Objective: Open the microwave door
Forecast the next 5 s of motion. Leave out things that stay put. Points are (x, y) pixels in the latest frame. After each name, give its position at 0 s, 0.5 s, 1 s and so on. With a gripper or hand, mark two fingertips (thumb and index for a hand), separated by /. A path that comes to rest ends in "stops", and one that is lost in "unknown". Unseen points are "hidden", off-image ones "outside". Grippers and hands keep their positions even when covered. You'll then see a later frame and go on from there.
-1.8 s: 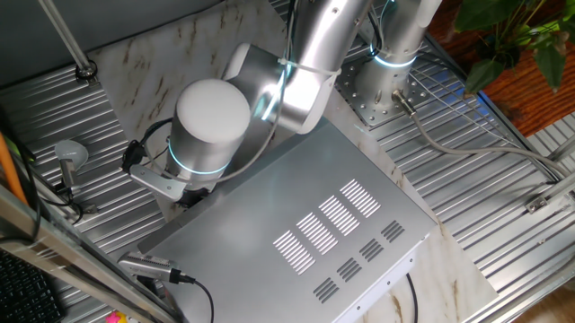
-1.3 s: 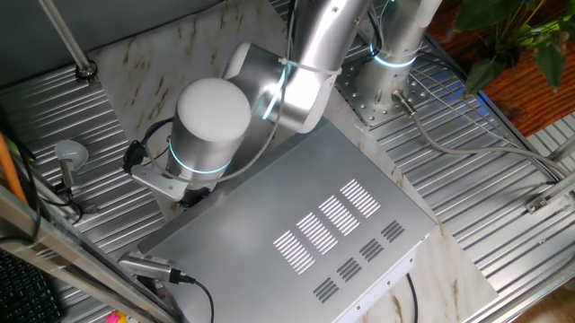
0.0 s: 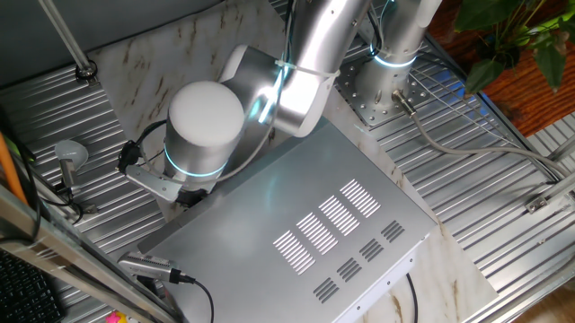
gripper: (184, 205)/(184, 205) (181, 203)/(181, 203) (179, 202)/(179, 202) (177, 202)/(177, 202) (177, 201)/(177, 201) (173, 190)/(173, 190) (161, 175)/(161, 175) (156, 162)/(156, 162) (158, 159)/(158, 159) (170, 175)/(170, 175) (165, 166)/(165, 166)

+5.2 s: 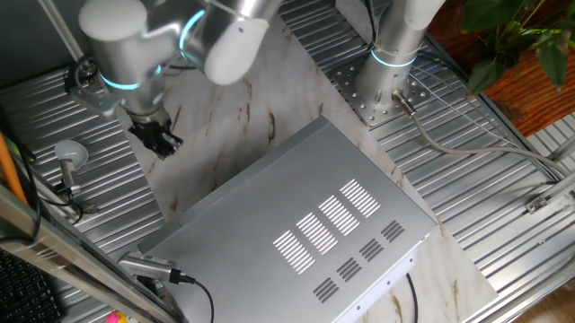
human hand: outside outside outside outside outside outside outside outside (112, 257)/(128, 274) (142, 243)/(157, 263) (147, 239)/(162, 259)
gripper: (163, 157)/(163, 157) (163, 158)/(163, 158) (165, 162)/(165, 162) (169, 170)/(169, 170) (178, 181)/(173, 176) (167, 164)/(167, 164) (167, 161)/(167, 161) (167, 166)/(167, 166) (167, 161)/(167, 161) (169, 157)/(169, 157) (175, 160)/(175, 160)

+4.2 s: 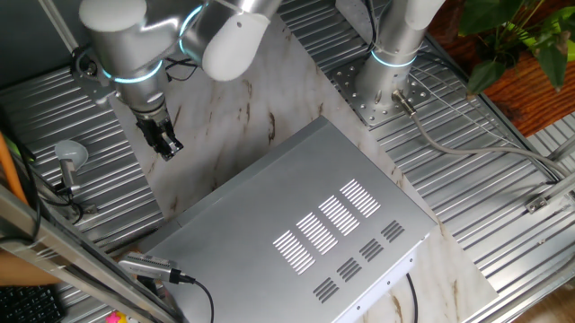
silver microwave oven: (287, 234) (292, 235) (296, 235) stops
human hand: (138, 246)/(155, 265) (144, 242)/(159, 261) (150, 237)/(164, 257) (155, 233)/(169, 254) outside outside outside outside outside outside outside
gripper: (167, 158)/(167, 158) (170, 160)/(170, 160) (179, 160)/(179, 160) (181, 164)/(181, 164) (184, 176)/(184, 175) (189, 181)/(183, 176) (188, 180)/(184, 177) (183, 158)/(183, 158) stops

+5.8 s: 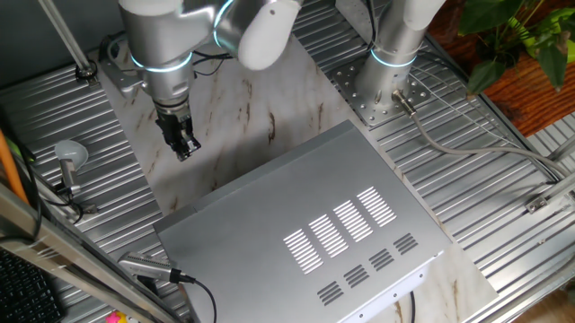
gripper: (182, 159)/(182, 159) (182, 160)/(182, 160) (189, 172)/(189, 172) (207, 182)/(203, 176) (206, 182)/(202, 177) (206, 183)/(202, 178) (208, 183)/(204, 178) (213, 181)/(208, 176) (218, 185)/(209, 175) (219, 191)/(211, 181) (218, 193)/(210, 183)

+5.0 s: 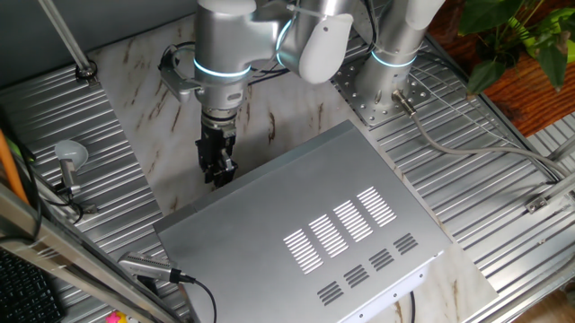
gripper: (218, 193)/(210, 183) (216, 201)/(207, 191) (216, 205)/(208, 194) (215, 202)/(209, 195) (214, 203)/(210, 197) (213, 201)/(209, 195) (216, 201)/(212, 197) (220, 206)/(216, 201) (220, 212)/(216, 207) stops

